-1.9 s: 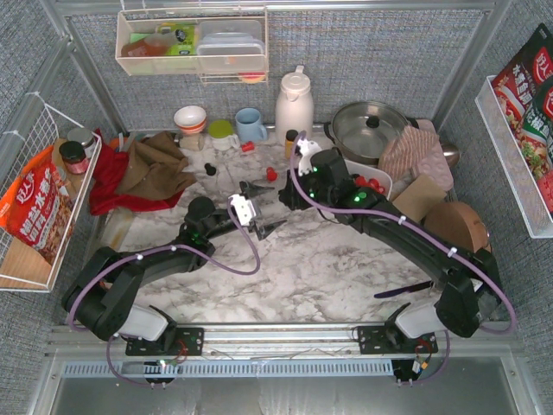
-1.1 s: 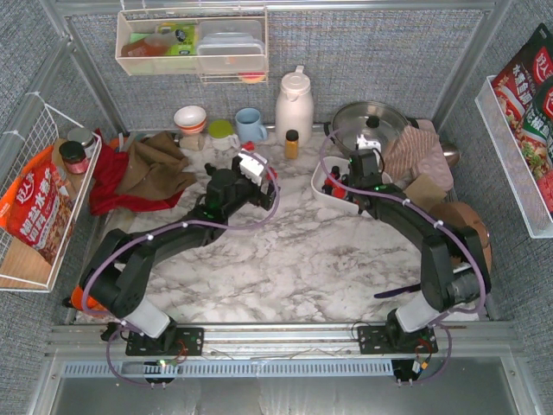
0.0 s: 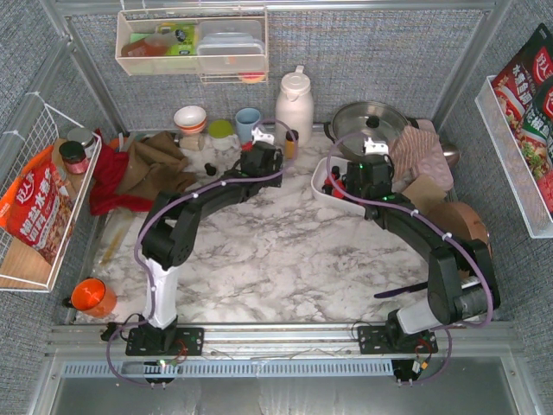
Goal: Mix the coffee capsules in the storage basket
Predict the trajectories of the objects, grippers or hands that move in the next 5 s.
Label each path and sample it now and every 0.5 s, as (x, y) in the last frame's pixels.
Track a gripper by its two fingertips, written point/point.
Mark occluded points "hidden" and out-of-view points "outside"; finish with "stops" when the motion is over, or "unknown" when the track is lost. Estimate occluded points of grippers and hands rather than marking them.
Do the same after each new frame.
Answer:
robot's left gripper: (254, 173)/(277, 175) (255, 176)/(277, 172) (260, 170)/(279, 167) (263, 175)/(274, 174) (260, 177)/(272, 177) (287, 204)/(297, 210) (314, 220)/(322, 231) (320, 223)/(328, 235) (324, 221)/(332, 234) (325, 219)/(333, 232) (322, 213)/(335, 234)
robot's right gripper: (353, 181)/(377, 182) (352, 180)/(376, 181) (352, 180)/(375, 181) (352, 179)/(375, 181) (351, 178)/(375, 180) (338, 191)/(361, 190) (324, 216)/(347, 209) (315, 227)/(336, 220) (317, 225)/(337, 219) (316, 226)/(331, 223) (322, 225)/(326, 225)

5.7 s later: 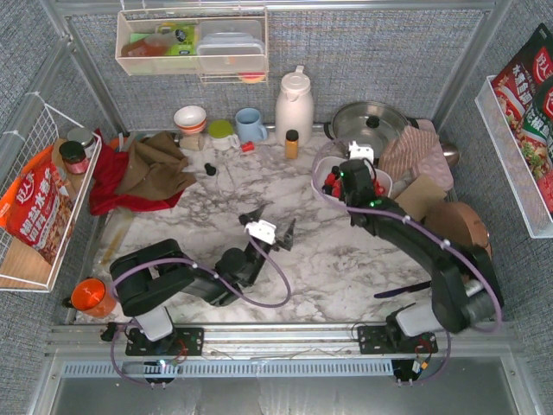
black coffee capsule: (210, 169) (210, 169) (210, 169) hidden hidden hidden hidden hidden hidden (313, 215) hidden
robot's left gripper: (264, 205)/(294, 217) (228, 208)/(259, 208) (226, 202)/(255, 199) (205, 171)/(232, 161) (195, 163)/(219, 152) (200, 175)/(217, 166) (203, 175)/(214, 170) (222, 181)/(234, 179) (279, 199)/(288, 207) (312, 207)/(320, 219) (312, 205)/(322, 219)
robot's right gripper: (347, 185)/(355, 185) (332, 169)/(339, 169) (323, 171)/(340, 173) (337, 185)/(356, 187) (343, 183)/(364, 185) (344, 184)/(364, 186) (342, 185)/(363, 187) (337, 182)/(357, 184) (309, 192)/(327, 191) (308, 207)/(323, 205) (315, 211)/(318, 211)

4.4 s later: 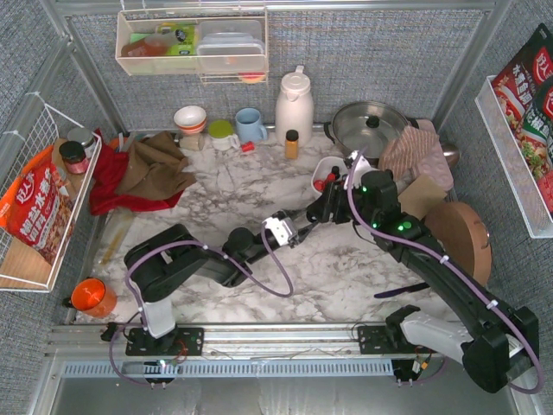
robot's left gripper: (312, 207)/(320, 219) (312, 205)/(322, 219) (281, 194)/(307, 212) (237, 173)/(266, 167) (232, 161)/(258, 157) (227, 152)/(251, 148) (235, 146)/(257, 141) (234, 149)/(249, 141) (235, 159)/(246, 153) (234, 158)/(243, 154) (235, 168)/(246, 167)
robot's right gripper: (308, 207)/(323, 204) (315, 211)/(318, 211) (338, 193)/(345, 193) (341, 173)/(354, 174) (336, 170)/(361, 170) (336, 170)/(360, 171) stops

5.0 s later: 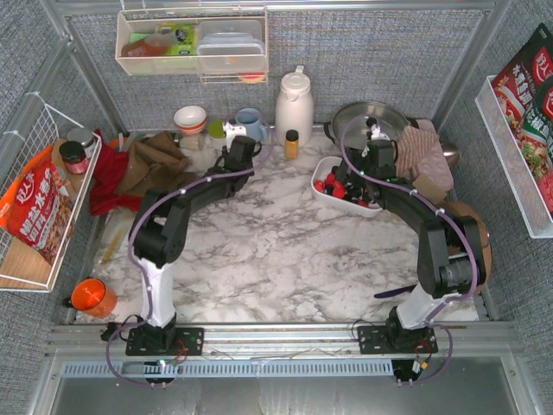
red coffee capsule: hidden (272, 201) (295, 213) (311, 220) (316, 221) (318, 221) (318, 220) hidden hidden (361, 181) (361, 181)
robot's left gripper: (235, 166)/(246, 164) (256, 193)/(267, 197) (295, 212)/(304, 221) (309, 214)/(318, 224) (315, 212)/(324, 223) (313, 208)/(330, 227) (295, 203)/(321, 224) (243, 207)/(275, 211) (208, 221)/(240, 214) (160, 215)/(191, 201) (140, 233)/(170, 217)
robot's right gripper: (337, 170)/(359, 174) (322, 184)/(345, 184) (312, 205)/(334, 201) (312, 214)/(329, 211) (312, 217)/(324, 215) (317, 215)/(322, 214) (329, 205)/(336, 204) (364, 184)/(374, 185) (359, 174)/(390, 179) (368, 215)/(398, 218) (365, 213)/(395, 215)

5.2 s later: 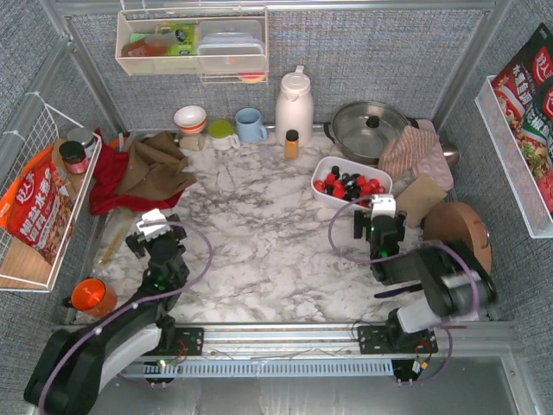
robot's left gripper: (136, 233)/(165, 218) (130, 228)/(158, 214) (135, 209)/(163, 201) (140, 209)/(168, 203) stops
robot's right gripper: (363, 219)/(391, 220) (357, 212)/(386, 210) stops

